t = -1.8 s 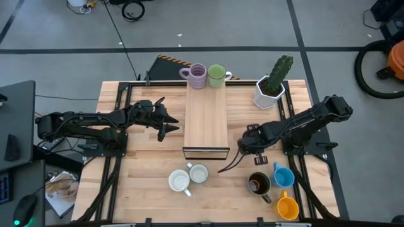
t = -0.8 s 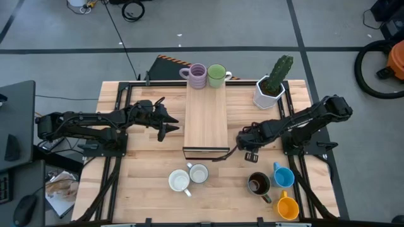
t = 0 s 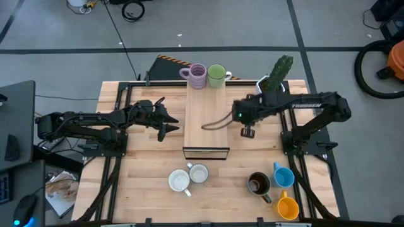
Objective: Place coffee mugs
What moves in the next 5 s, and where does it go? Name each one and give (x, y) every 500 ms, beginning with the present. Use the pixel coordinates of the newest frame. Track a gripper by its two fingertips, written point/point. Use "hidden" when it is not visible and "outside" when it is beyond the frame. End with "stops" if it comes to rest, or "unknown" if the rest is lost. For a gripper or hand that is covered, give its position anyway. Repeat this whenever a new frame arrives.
robot's left gripper: (179, 122)/(179, 128) (173, 114)/(175, 121) (170, 110)/(171, 117) (170, 107)/(172, 114) (170, 107)/(172, 114) (170, 107)/(172, 114) (170, 107)/(172, 114) (170, 107)/(172, 114) (170, 108)/(171, 115) (173, 131)/(172, 139) (170, 148)/(168, 157)
robot's right gripper: (242, 120)/(243, 118) (225, 109)/(225, 108) (218, 105)/(218, 104) (216, 104)/(216, 103) (216, 104)/(217, 101) (216, 101)/(218, 96) (215, 101)/(216, 95) (213, 99)/(215, 93) (208, 97)/(210, 92) (215, 115)/(217, 108) (230, 124)/(232, 118)

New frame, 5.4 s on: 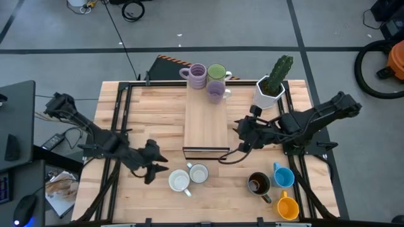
teal mug with white interior: (179, 181) (179, 181) (179, 181) (174, 182) (164, 183) (156, 183) (156, 182) (158, 181) (159, 181) stops
robot's left gripper: (168, 162)/(169, 169) (174, 167)/(177, 174) (173, 166)/(176, 173) (173, 169)/(174, 171) (165, 171)/(164, 173) (167, 174)/(165, 175) (171, 170)/(167, 174) (173, 167)/(169, 174) (168, 185)/(173, 191) (169, 182)/(174, 188) (169, 179)/(173, 186)
robot's right gripper: (233, 129)/(235, 122) (231, 131)/(232, 125) (230, 136)/(232, 130) (230, 137)/(232, 131) stops

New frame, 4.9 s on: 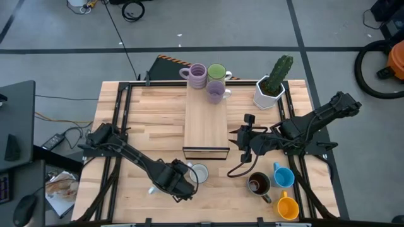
teal mug with white interior: (161, 181) hidden hidden hidden hidden (184, 88) (187, 89) (189, 90) (190, 91) stops
robot's left gripper: (168, 179)/(173, 185) (166, 180)/(169, 184) (158, 171)/(158, 172) (160, 138)/(161, 139) (170, 104)/(170, 106) (185, 96)/(185, 97) (189, 99)/(189, 101) (190, 99)/(190, 100) (191, 98)/(191, 100) (195, 97)/(195, 101) (196, 93)/(196, 100)
robot's right gripper: (229, 140)/(230, 133) (229, 140)/(230, 133) (229, 140)/(230, 133) (229, 138)/(230, 131) (228, 131)/(229, 125) stops

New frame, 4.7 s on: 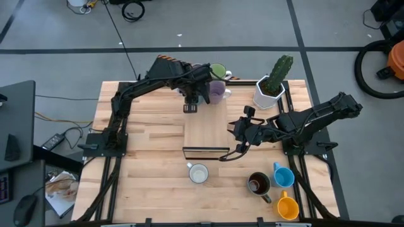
robot's left gripper: (196, 95)/(196, 100) (197, 92)/(197, 99) (200, 90)/(199, 97) (200, 91)/(200, 97) (203, 92)/(203, 99) (200, 90)/(200, 97) (200, 90)/(199, 98) (200, 119)/(199, 125) (199, 161)/(197, 166) (196, 179)/(192, 185) (196, 176)/(191, 184)
robot's right gripper: (228, 130)/(229, 124) (228, 130)/(229, 124) (228, 130)/(230, 124) (228, 130)/(230, 124) (228, 130)/(230, 124) (228, 130)/(230, 124) (230, 130)/(231, 124) (234, 135)/(235, 128) (234, 134)/(235, 128) (234, 138)/(235, 131) (233, 139)/(234, 133)

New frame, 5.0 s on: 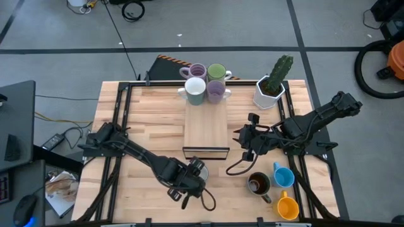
white mug with blue pattern: (198, 173) (199, 173) (199, 173) (199, 173) (199, 173) hidden (194, 156) (194, 148) (192, 123) (191, 115) (192, 111)
robot's left gripper: (196, 176)/(191, 184) (194, 175)/(188, 181) (197, 174)/(192, 180) (198, 177)/(195, 182) (196, 181)/(195, 182) (191, 182)/(191, 183) (190, 170)/(189, 171) (192, 155)/(191, 157) (190, 131)/(190, 132) (192, 124)/(191, 126) (192, 119)/(191, 120)

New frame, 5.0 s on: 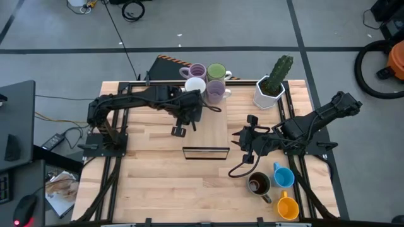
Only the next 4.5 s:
robot's left gripper: (192, 119)/(191, 120) (194, 119)/(193, 121) (194, 118)/(193, 121) (194, 114)/(193, 119) (197, 114)/(196, 119) (199, 114)/(198, 119) (198, 110)/(197, 118) (196, 115)/(194, 125) (194, 135)/(192, 144) (185, 135)/(185, 145)
robot's right gripper: (232, 141)/(233, 135) (232, 143)/(233, 136) (232, 143)/(233, 137) (232, 143)/(233, 137) (232, 143)/(233, 137) (232, 143)/(233, 137) (232, 143)/(233, 137) (232, 143)/(233, 137) (232, 145)/(233, 138) (235, 155)/(235, 148)

